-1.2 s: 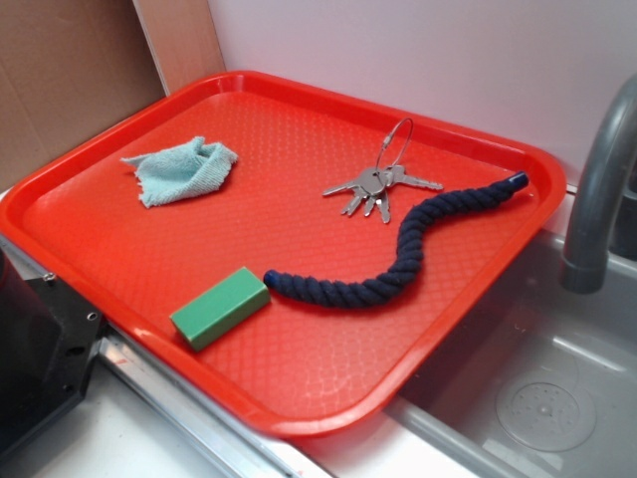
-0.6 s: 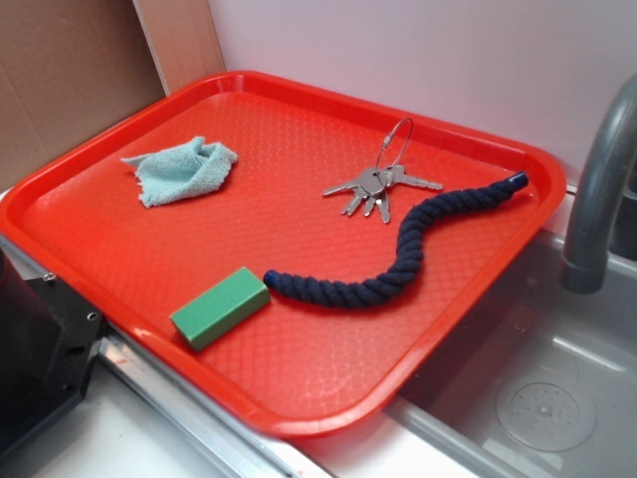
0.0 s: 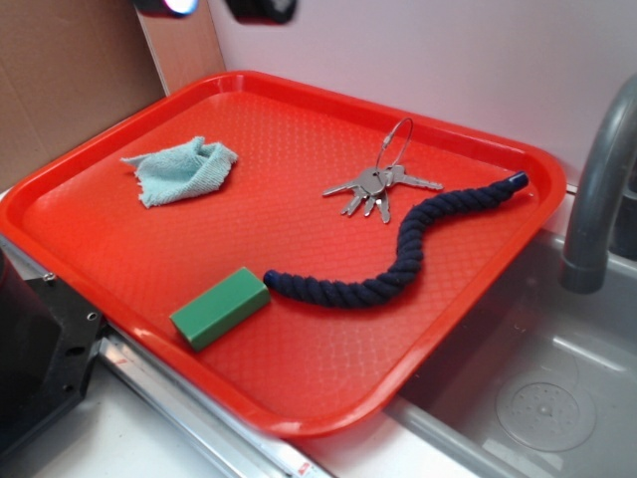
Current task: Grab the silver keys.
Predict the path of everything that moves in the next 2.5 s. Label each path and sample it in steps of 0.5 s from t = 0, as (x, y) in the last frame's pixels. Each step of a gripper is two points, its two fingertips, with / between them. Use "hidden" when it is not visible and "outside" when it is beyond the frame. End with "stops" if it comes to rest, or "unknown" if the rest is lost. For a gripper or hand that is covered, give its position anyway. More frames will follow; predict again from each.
silver keys on wire ring: (380, 183) (380, 183) (380, 183) (380, 183) (372, 181) (353, 129)
robot's right gripper: (194, 24)/(273, 26) (318, 77)/(392, 91) (356, 118)/(422, 137) (381, 146)/(415, 158) (377, 147)/(396, 154) (337, 92)/(356, 95)

